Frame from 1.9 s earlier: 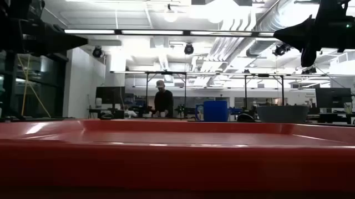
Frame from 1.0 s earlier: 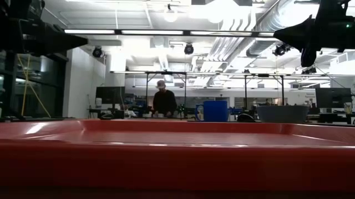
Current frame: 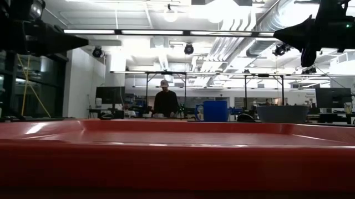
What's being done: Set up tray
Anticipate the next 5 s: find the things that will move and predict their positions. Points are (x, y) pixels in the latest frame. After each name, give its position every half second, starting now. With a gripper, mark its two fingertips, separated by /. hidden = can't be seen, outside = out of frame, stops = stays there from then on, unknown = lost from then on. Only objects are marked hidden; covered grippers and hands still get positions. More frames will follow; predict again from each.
robot's left gripper: (88, 44)/(87, 44) (88, 44)/(87, 44) (89, 36)/(88, 35) (90, 34)/(89, 32) (89, 31)/(89, 30) (89, 31)/(89, 30) (89, 31)/(89, 30) (89, 31)/(89, 30) stops
robot's right gripper: (274, 34)/(274, 34) (274, 34)/(274, 34) (274, 34)/(274, 34) (278, 21)/(278, 21) outside outside (222, 40)/(225, 42) (210, 68)/(211, 71) (204, 86)/(212, 88) (203, 87)/(211, 90) (208, 96)/(215, 98)

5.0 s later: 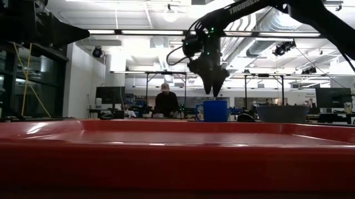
blue mug: (214, 111) (214, 111) (214, 111) (218, 111) (219, 106) (215, 85) (235, 70) (268, 91) (270, 109) (268, 109) (267, 110)
robot's right gripper: (208, 96)/(215, 98) (210, 108)/(217, 107) (211, 107)/(215, 107) (214, 107)/(215, 107) (220, 105)/(221, 105) (205, 74)/(205, 74) (230, 47)/(230, 47) (248, 89)/(248, 89) (255, 100)/(255, 100) (253, 100)/(253, 100) (251, 97)/(252, 97)

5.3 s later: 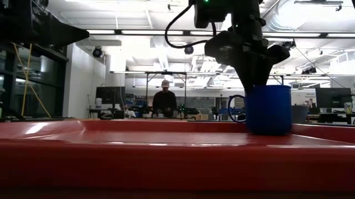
robot's right gripper: (250, 95)/(258, 96) (246, 84)/(263, 87) (218, 43)/(232, 50) (209, 64)/(219, 72) (188, 104)/(198, 113) (185, 112)/(195, 120) (177, 108)/(187, 118) (178, 111)/(189, 121) (175, 118)/(186, 127) (170, 117)/(181, 127) (173, 120)/(178, 125)

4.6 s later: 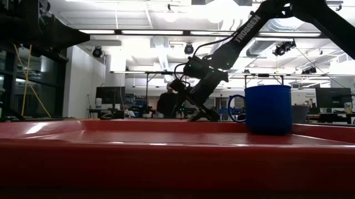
pink plate: (148, 121) (145, 119) (142, 118) (146, 114) (159, 96) (165, 69) (169, 48) (191, 25) (205, 20) (264, 54) (270, 80)
robot's right gripper: (170, 117)/(181, 127) (173, 121)/(178, 125) (178, 124)/(178, 124) (177, 109)/(177, 109) (186, 77)/(186, 77) (190, 49)/(190, 49) (196, 32)/(196, 32) (232, 2)/(232, 2) outside outside (317, 29)/(317, 29)

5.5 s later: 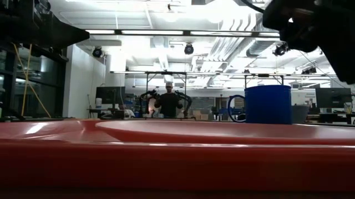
robot's right gripper: (348, 82)/(348, 82) (319, 87)/(321, 87) (243, 63)/(244, 63) (228, 23)/(228, 23) (263, 33)/(263, 33) (273, 52)/(273, 52) (258, 76)/(258, 76) (270, 85)/(271, 85) (263, 97)/(274, 100) (255, 107)/(266, 109) (255, 114)/(263, 115)

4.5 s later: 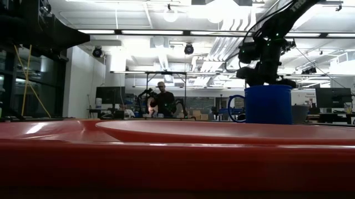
gray bowl: (282, 114) (282, 114) (282, 114) (282, 111) (272, 84) (259, 56) (248, 35) (237, 14) (236, 59) (238, 76) (270, 74)
robot's right gripper: (255, 107)/(266, 109) (255, 114)/(263, 115) (260, 115)/(261, 115) (262, 113)/(262, 113) (256, 76)/(256, 76) (229, 34)/(229, 34) outside outside (215, 33)/(215, 33) (196, 44)/(196, 44) (238, 33)/(238, 33)

